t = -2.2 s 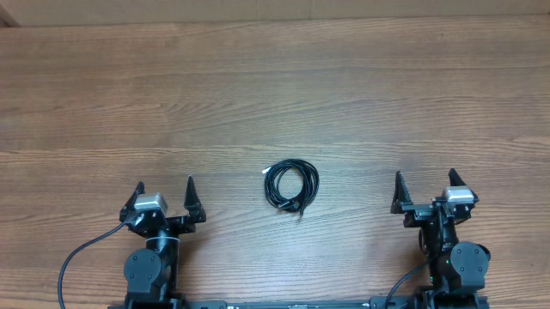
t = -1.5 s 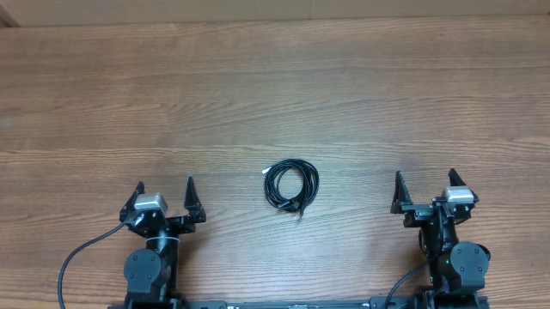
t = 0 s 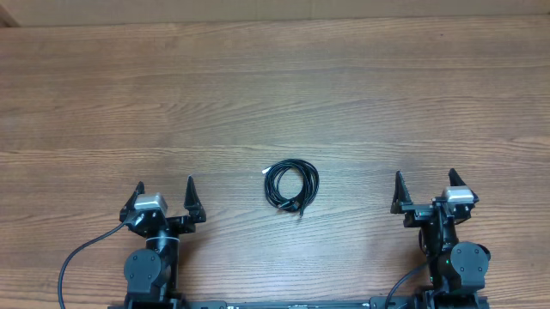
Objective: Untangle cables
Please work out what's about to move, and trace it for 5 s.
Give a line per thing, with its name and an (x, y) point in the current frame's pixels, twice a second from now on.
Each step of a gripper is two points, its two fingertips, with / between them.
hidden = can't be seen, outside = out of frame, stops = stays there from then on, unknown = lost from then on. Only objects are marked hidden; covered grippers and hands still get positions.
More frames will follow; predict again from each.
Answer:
robot's left gripper: (144, 183)/(189, 178) (144, 183)/(189, 178) (144, 183)/(189, 178) (147, 182)/(192, 178) (172, 170)/(218, 184) (148, 155)/(204, 171) (209, 157)/(246, 169) (229, 167)/(267, 165) (248, 185)/(267, 180) (260, 193)/(269, 191) (271, 194)/(271, 194)
robot's right gripper: (401, 173)/(450, 170) (401, 173)/(450, 170) (392, 176)/(439, 168) (365, 196)/(404, 167) (382, 200)/(428, 168) (392, 178)/(439, 164) (357, 173)/(382, 167) (333, 168)/(357, 172) (307, 174)/(341, 177) (311, 171)/(348, 177) (311, 171)/(348, 177)

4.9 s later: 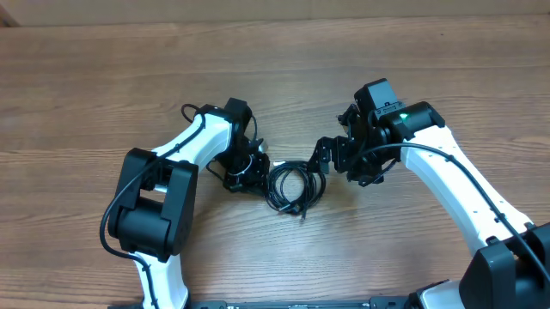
short black cable: (292, 186) (294, 174) (296, 162) (292, 154) (280, 154) (267, 154) (249, 163) (245, 169) (251, 159) (253, 135) (256, 114)
robot's left gripper: (267, 195)/(267, 195) (286, 162)/(286, 162) (298, 136)/(298, 136) (315, 94)/(315, 94) (295, 29)/(295, 29) (245, 81)/(245, 81) (184, 96)/(184, 96) (190, 101)/(190, 101) (227, 83)/(227, 83) (230, 53)/(230, 53) (224, 33)/(224, 33)
robot's right gripper: (311, 170)/(348, 177) (315, 169)/(353, 174) (309, 156)/(345, 164) (296, 162)/(333, 169) (304, 169)/(325, 173) (329, 165)/(344, 171) (287, 177)/(327, 183) (265, 195)/(305, 189) (262, 186)/(301, 176) (251, 172)/(286, 150) (268, 165)/(282, 157)

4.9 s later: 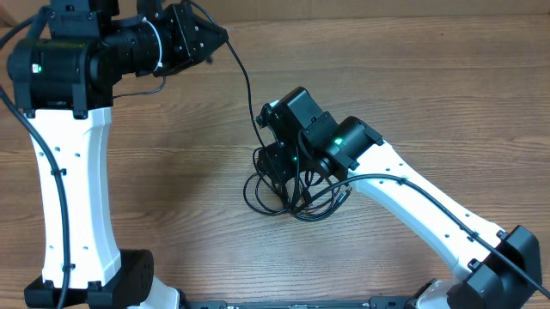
short black cable: (254, 116) (262, 108) (269, 101) (281, 94) (300, 90) (272, 100) (255, 112) (260, 81) (265, 51) (268, 39) (201, 28)
robot's left gripper: (226, 36)/(226, 36) (176, 69)/(176, 69) (166, 102)/(212, 79) (226, 101)/(263, 96) (236, 90)/(266, 92) (255, 81)/(270, 88) (261, 72)/(267, 75) (266, 54)/(267, 54) outside outside outside
robot's right gripper: (263, 167)/(281, 156) (277, 164)/(277, 164) (259, 112)/(259, 112) (261, 23)/(261, 23) (303, 24)/(303, 24) (275, 40)/(275, 40) (263, 48)/(263, 48) (271, 47)/(278, 59) (303, 39)/(341, 74) (351, 101)/(400, 130) (321, 119)/(371, 142)

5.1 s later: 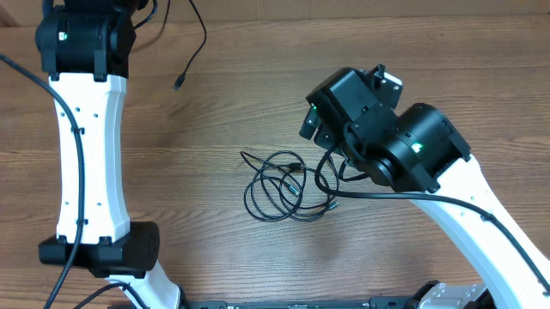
short black cable: (184, 26) (249, 33) (233, 34) (217, 36) (146, 39) (82, 47) (70, 72) stops
robot's left gripper: outside outside outside outside outside outside outside/(27, 55) (35, 117)/(62, 93) (45, 109)/(72, 94) (61, 117)/(83, 107) (66, 116)/(80, 110)
robot's right gripper: (319, 120)/(368, 142) (318, 120)/(367, 142) (318, 120)/(367, 142) (320, 124)/(369, 146) (323, 129)/(373, 150) (330, 141)/(381, 161) (327, 142)/(378, 162) (326, 149)/(377, 167) (326, 153)/(376, 171) (319, 160)/(369, 178) (318, 163)/(368, 181)

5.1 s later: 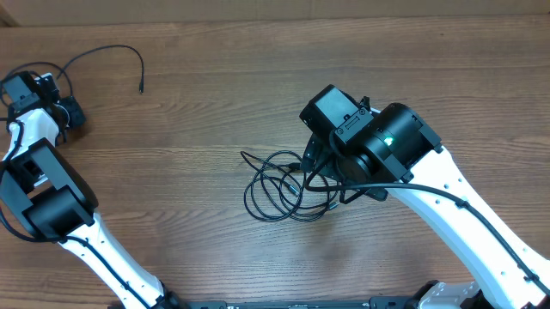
robot's left gripper: (68, 117)/(78, 113) (66, 118)/(76, 114) (82, 102)/(82, 102) (99, 72)/(107, 46) (99, 85)/(110, 51) (195, 132)/(237, 118) (220, 154)/(269, 154) stops
robot's right gripper: (318, 163)/(368, 181) (319, 164)/(369, 182) (319, 164)/(368, 181) (319, 164)/(369, 182) (314, 153)/(363, 169) (317, 132)/(366, 149) (311, 137)/(360, 154) (311, 146)/(360, 162) stops

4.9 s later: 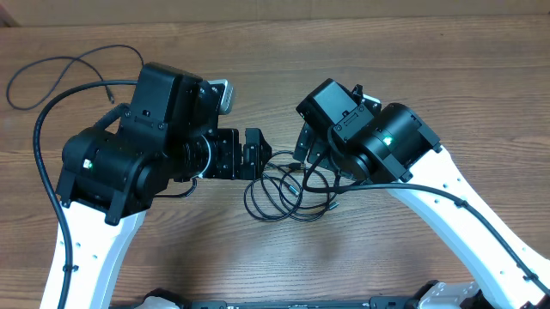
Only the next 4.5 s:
robot's left gripper: (220, 153)/(269, 153) (220, 152)/(269, 153) (220, 153)/(269, 153) (220, 152)/(269, 153) (220, 152)/(269, 153) (220, 152)/(269, 153) (221, 143)/(270, 143) (210, 161)/(258, 152) (223, 164)/(260, 152) (229, 165)/(265, 154)

